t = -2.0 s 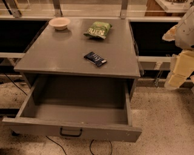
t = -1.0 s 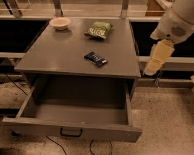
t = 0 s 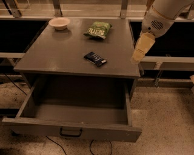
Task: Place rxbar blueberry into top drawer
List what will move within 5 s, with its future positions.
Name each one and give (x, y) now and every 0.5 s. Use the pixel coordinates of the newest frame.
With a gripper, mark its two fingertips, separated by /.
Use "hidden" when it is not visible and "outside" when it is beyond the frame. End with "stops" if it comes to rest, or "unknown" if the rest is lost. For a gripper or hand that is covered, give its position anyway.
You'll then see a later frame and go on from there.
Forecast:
robot gripper: (134, 63)/(141, 34) (126, 64)/(133, 35) (121, 64)/(130, 35) (118, 64)/(129, 36) (111, 64)/(127, 37) (108, 63)/(125, 36) (105, 62)/(124, 36) (99, 61)/(118, 36) (97, 61)/(115, 36) (93, 62)/(111, 39) (91, 64)/(107, 43)

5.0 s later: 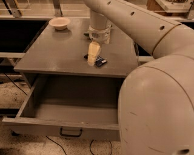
dark blue RXBAR snack bar: (95, 59) (95, 59) (95, 59) (95, 59) (95, 59) (95, 61) (95, 61) (95, 61) (95, 61) (98, 59) (102, 57)
robot gripper: (91, 64)/(107, 43) (90, 67)/(105, 46) (89, 68)/(104, 48) (88, 69)/(102, 51) (89, 68)/(101, 53) (91, 65)/(98, 57) (92, 64)/(97, 58) (92, 64)/(97, 58) (92, 64)/(97, 58) (95, 62)/(100, 56) (98, 61)/(102, 54)

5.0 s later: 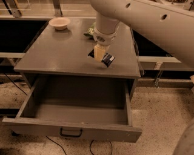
dark blue RXBAR snack bar: (102, 57) (105, 52) (114, 49) (120, 57) (121, 60) (115, 60) (108, 67) (108, 71) (106, 78) (103, 86) (101, 95)
robot gripper: (98, 61)/(102, 54) (102, 56)/(107, 50) (111, 53)/(115, 47) (117, 62)/(121, 56) (118, 64)/(122, 58) (112, 65)/(116, 58) (106, 73)/(110, 66) (105, 77)/(109, 70) (103, 84)/(107, 77) (101, 92)/(105, 85) (99, 100)/(102, 94)

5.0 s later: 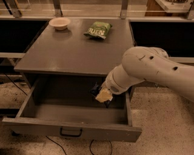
dark blue RXBAR snack bar: (101, 95) (99, 98) (97, 100) (95, 103) (95, 107) (92, 109) (89, 109) (89, 110) (88, 114) stops
robot gripper: (99, 100)/(102, 94) (96, 103)/(100, 97) (94, 105)/(98, 99) (93, 108)/(97, 102) (92, 112)/(96, 106) (90, 114)/(94, 108) (87, 113)/(90, 107) (87, 114)/(90, 109) (85, 117)/(89, 112) stops

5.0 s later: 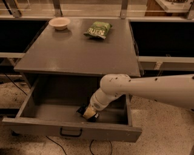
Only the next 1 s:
robot gripper: (85, 117)/(89, 112) (85, 118)/(91, 109) (84, 121)/(93, 104)

